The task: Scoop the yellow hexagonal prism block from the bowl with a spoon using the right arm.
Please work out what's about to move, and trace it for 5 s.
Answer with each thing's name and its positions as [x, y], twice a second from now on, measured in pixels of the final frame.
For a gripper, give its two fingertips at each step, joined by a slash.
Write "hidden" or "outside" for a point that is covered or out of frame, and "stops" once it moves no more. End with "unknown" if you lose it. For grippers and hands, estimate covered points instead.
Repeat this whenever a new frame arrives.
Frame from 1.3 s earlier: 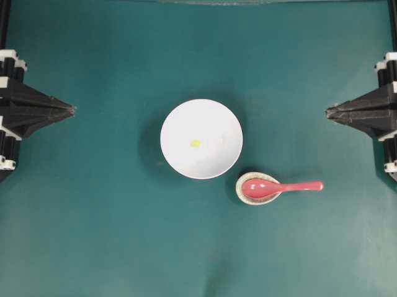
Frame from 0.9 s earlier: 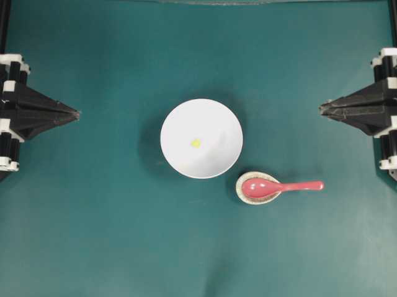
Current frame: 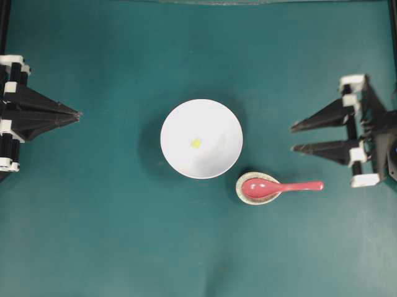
red soup spoon: [280, 187] [280, 187] [280, 187] [280, 187] [280, 187] [280, 187] [276, 187] [270, 187] [252, 163] [239, 140] [233, 137]
robot's right gripper: [301, 156]/[297, 118] [282, 177]/[277, 143] [285, 201]/[281, 169] [289, 202]/[286, 171] [289, 202]/[287, 172] [289, 202]/[287, 172] [289, 198]/[288, 176] [285, 201]/[282, 179] [260, 175]/[260, 151] [244, 142]/[247, 121] [235, 148]/[238, 128]

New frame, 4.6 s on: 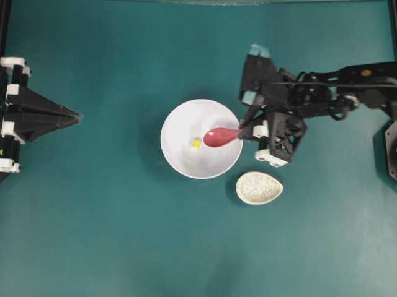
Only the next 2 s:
red soup spoon: [236, 135] [231, 138] [218, 136] [206, 131] [198, 125]
yellow hexagonal block: [195, 144] [195, 144] [186, 140] [175, 133] [170, 126]
robot's right gripper: [241, 143]/[244, 122] [234, 147]/[237, 127] [220, 144]/[224, 124] [206, 137]/[210, 117] [200, 133]/[205, 112]

